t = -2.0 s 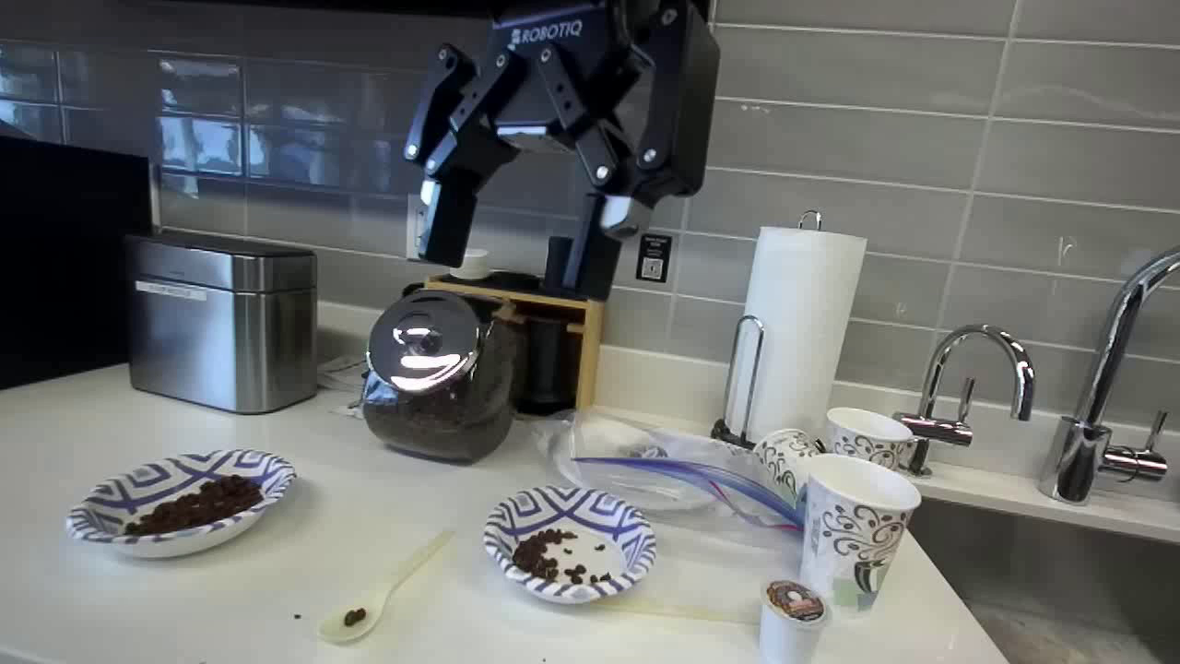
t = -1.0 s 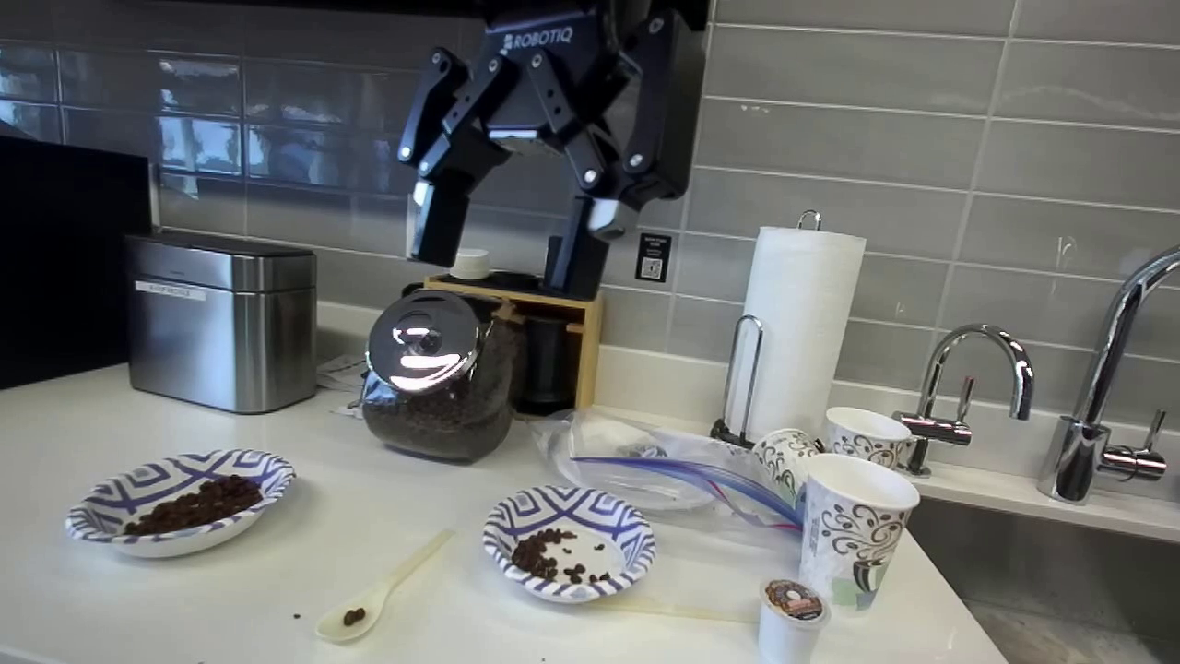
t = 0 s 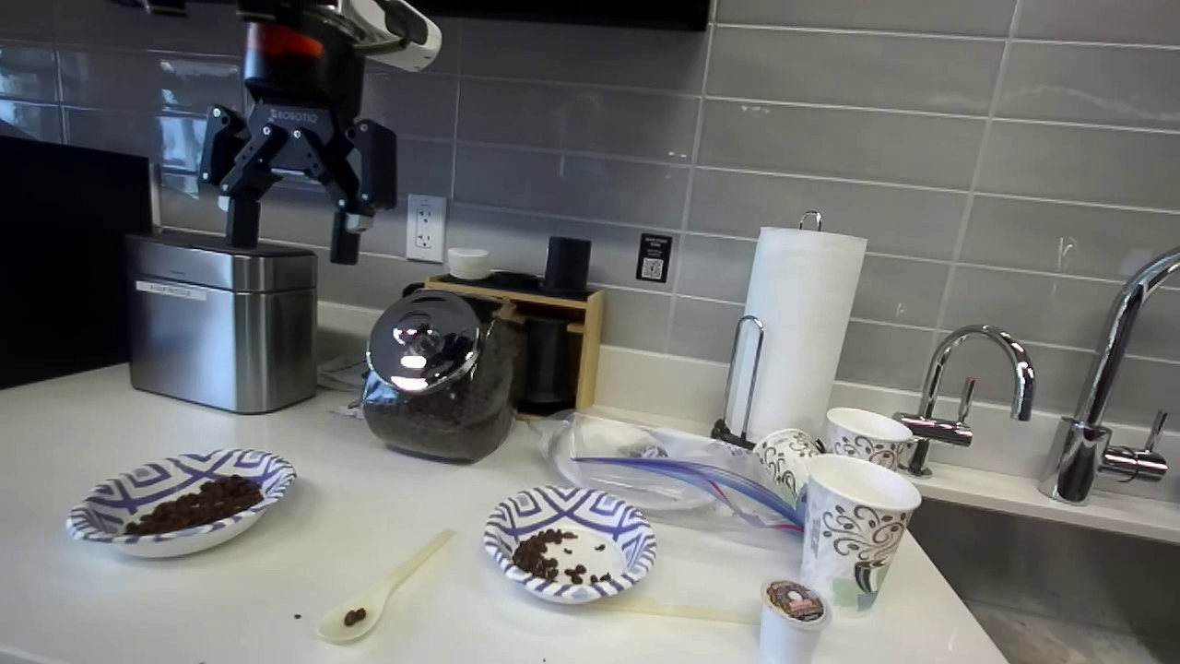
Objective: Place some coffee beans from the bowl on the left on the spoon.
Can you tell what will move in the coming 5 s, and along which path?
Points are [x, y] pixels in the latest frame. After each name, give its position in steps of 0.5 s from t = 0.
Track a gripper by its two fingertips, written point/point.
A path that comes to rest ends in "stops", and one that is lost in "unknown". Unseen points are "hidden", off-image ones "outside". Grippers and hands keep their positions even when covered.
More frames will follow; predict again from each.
gripper: [340, 265]/[246, 249] [338, 268]/[244, 252] [283, 291]/[184, 270] [217, 340]/[110, 319] [224, 389]/[120, 375] [243, 431]/[144, 422] [235, 464]/[134, 454] [228, 488]/[132, 476] [226, 502]/[143, 490] [225, 512]/[148, 501] [209, 520]/[168, 514]

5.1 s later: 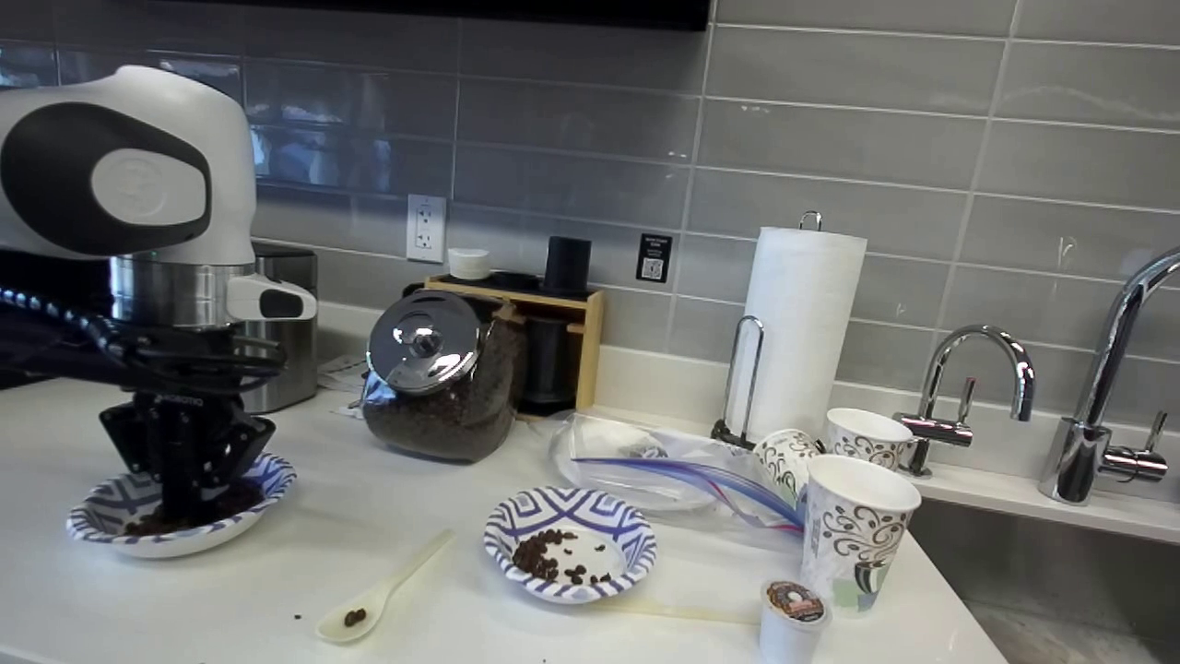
gripper: [203, 520]/[178, 516] [203, 514]/[197, 513] [239, 481]/[233, 480] [236, 470]/[230, 469] [280, 521]/[274, 519] [311, 560]/[304, 557] [323, 590]/[316, 588] [349, 601]/[342, 598] [361, 608]/[333, 597] [396, 606]/[310, 576] [409, 599]/[309, 566]

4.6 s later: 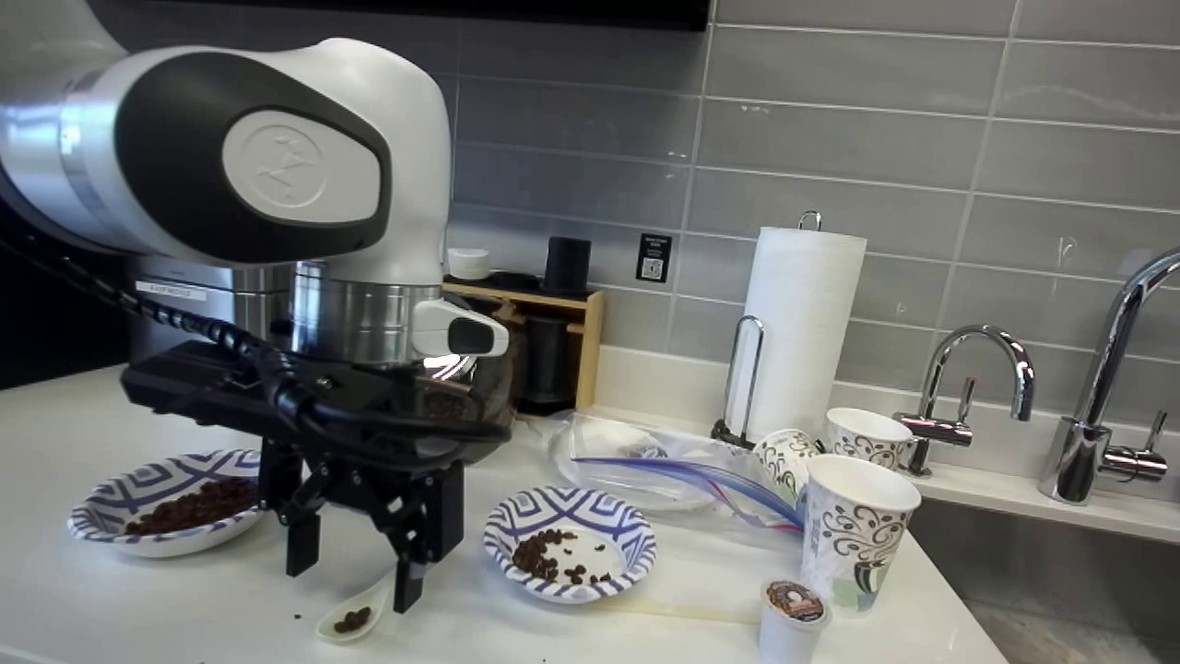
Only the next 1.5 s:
gripper: [402, 603]/[306, 571] [411, 597]/[310, 564] [398, 533]/[294, 502] [356, 457]/[242, 427]

